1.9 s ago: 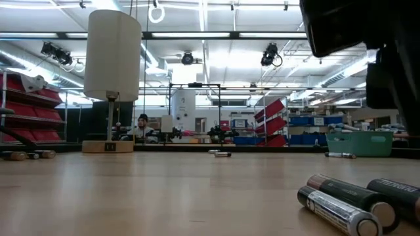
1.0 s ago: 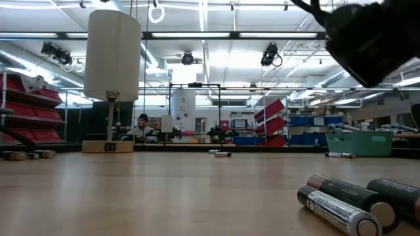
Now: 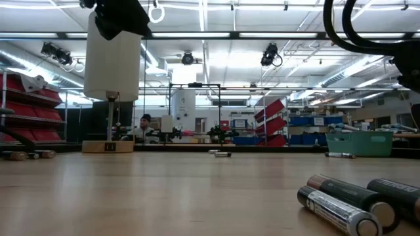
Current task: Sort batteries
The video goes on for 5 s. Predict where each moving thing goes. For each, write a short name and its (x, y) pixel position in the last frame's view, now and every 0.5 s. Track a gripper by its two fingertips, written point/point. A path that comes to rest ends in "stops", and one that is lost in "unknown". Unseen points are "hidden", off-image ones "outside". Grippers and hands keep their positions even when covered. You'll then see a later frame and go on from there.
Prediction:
dark AA battery: hidden hidden hidden hidden hidden hidden hidden hidden (318, 134) (297, 116) (319, 90)
robot's left gripper: (150, 34)/(148, 22) (151, 36)/(150, 24) (152, 36)/(149, 24) (146, 43)/(144, 32) (146, 43)/(143, 34) (149, 46)/(147, 38) (149, 46)/(147, 38) (144, 27)/(142, 16) (130, 30)/(125, 20) (131, 35)/(128, 27) (141, 43)/(144, 41)
robot's right gripper: outside outside outside outside outside outside outside outside (311, 136)/(315, 137) (293, 114)/(296, 114) (315, 88)/(318, 87)

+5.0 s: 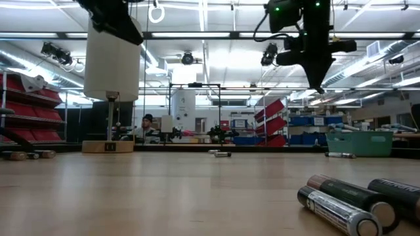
dark AA battery: (319, 90) (341, 107) (348, 104) (353, 119) (354, 127) stops
silver and black battery: (30, 155) (30, 155) (30, 155) (30, 155) (30, 155) (30, 155) (30, 155) (30, 155) (30, 155) (30, 155) (21, 156)
robot's left gripper: (141, 43)/(144, 41) (140, 43)/(144, 43) (158, 19)/(159, 18) (127, 34)/(127, 33) (128, 34)/(128, 33) (135, 34)/(135, 33) (116, 48)/(117, 47) (71, 68)/(71, 68) (75, 88)/(75, 85) (37, 137)/(40, 139) (41, 141)/(58, 145)
robot's right gripper: (315, 88)/(318, 87) (337, 103)/(339, 102) (346, 101)/(349, 101) (346, 115)/(349, 114) (349, 122)/(358, 120) (285, 85)/(292, 89) (251, 79)/(255, 83) (210, 84)/(214, 90) (202, 92)/(206, 98) (190, 69)/(193, 75) (200, 84)/(203, 90)

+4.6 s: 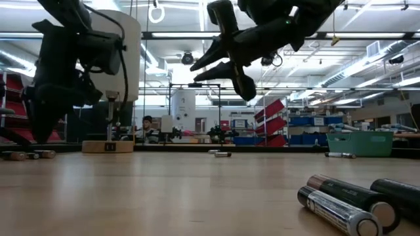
black and copper battery: (45, 154) (34, 154) (24, 155) (22, 155) (23, 155) (77, 120) (131, 85) (185, 50) (182, 48) (184, 43) (190, 43)
silver and black battery: (30, 155) (19, 156) (9, 157) hidden hidden hidden hidden hidden hidden hidden hidden
robot's left gripper: (38, 140)/(42, 143) (42, 141)/(61, 146) (21, 153)/(40, 160) (13, 157)/(22, 163) (23, 159)/(25, 160) (128, 113)/(131, 112) (183, 59)/(185, 56) (190, 50)/(192, 46) (190, 48)/(192, 44) (191, 47)/(193, 42) (193, 43)/(196, 38)
robot's right gripper: (192, 71)/(195, 78) (200, 84)/(203, 90) (204, 87)/(207, 94) (203, 86)/(207, 93) (204, 83)/(207, 89) (198, 80)/(202, 87) (183, 45)/(189, 59) (184, 48)/(187, 55) (184, 48)/(184, 48) (183, 42)/(185, 48) (184, 40)/(184, 44)

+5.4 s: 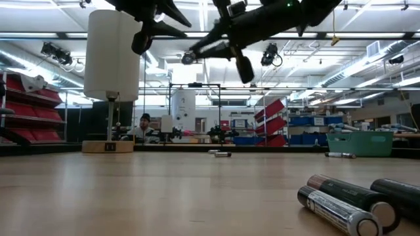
black and copper battery: (194, 54) (279, 81) hidden hidden hidden hidden hidden hidden hidden hidden hidden
robot's left gripper: (187, 36)/(191, 26) (161, 26)/(164, 15) (152, 41)/(156, 32) (153, 46)/(157, 37) (104, 68)/(108, 60) outside outside outside outside outside outside
robot's right gripper: (193, 51)/(194, 54) (277, 85)/(280, 86) (338, 111)/(340, 110) (354, 122)/(362, 119) (302, 107)/(312, 108) (266, 99)/(275, 105) (250, 108)/(259, 115) (249, 104)/(259, 112) (246, 101)/(256, 110) (241, 95)/(250, 103) (233, 80)/(241, 91)

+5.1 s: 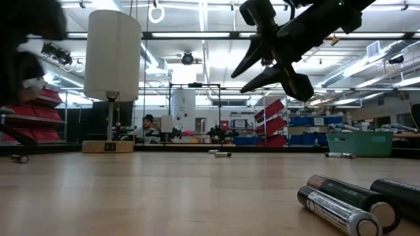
black and copper battery: (18, 98) (147, 25) (183, 29) (205, 28) (208, 28) (214, 38) (220, 48) (267, 77) (340, 117) (359, 126) (362, 130)
silver and black battery: (20, 159) (45, 157) (68, 157) (89, 156) (108, 155) (125, 154) (142, 154) (157, 153) (170, 152) (182, 151) (191, 151)
robot's left gripper: (20, 104)/(16, 101) (151, 34)/(150, 28) (190, 30)/(190, 22) (210, 28)/(211, 20) (211, 32)/(212, 25) (217, 39)/(218, 31) (213, 47)/(215, 34) (184, 76)/(186, 63) (177, 76)/(180, 63) (172, 73)/(174, 58) (168, 75)/(170, 60)
robot's right gripper: (232, 78)/(240, 89) (211, 28)/(216, 47) (207, 13)/(215, 41) (207, 7)/(211, 27) (207, 19)/(210, 34) (209, 31)/(210, 36) (212, 34)/(212, 37) (281, 87)/(283, 88) (340, 118)/(343, 118) (353, 119)/(356, 118) (355, 116)/(362, 115)

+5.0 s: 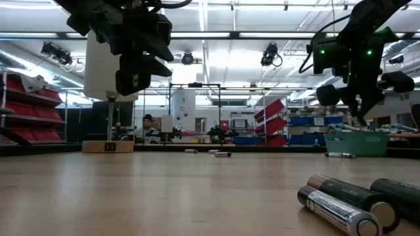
silver and black battery: (191, 151) (199, 151) (203, 151) stops
black Duracell battery: (405, 199) (405, 199) (405, 199) (405, 199) (405, 199) (405, 199) (405, 199) (413, 200) (417, 200) stops
robot's left gripper: (168, 75)/(170, 60) (142, 84)/(141, 69) (99, 97)/(96, 86) (113, 86)/(107, 75) (124, 89)/(118, 79) (118, 88)/(113, 77) (119, 89)/(113, 79) stops
robot's right gripper: (355, 116)/(362, 115) (336, 123)/(347, 123) (299, 113)/(308, 119) (282, 96)/(288, 108) (368, 63)/(357, 85) (404, 130)/(354, 127) outside/(393, 131) outside/(404, 176) outside/(392, 183) outside/(389, 189) outside/(414, 209)

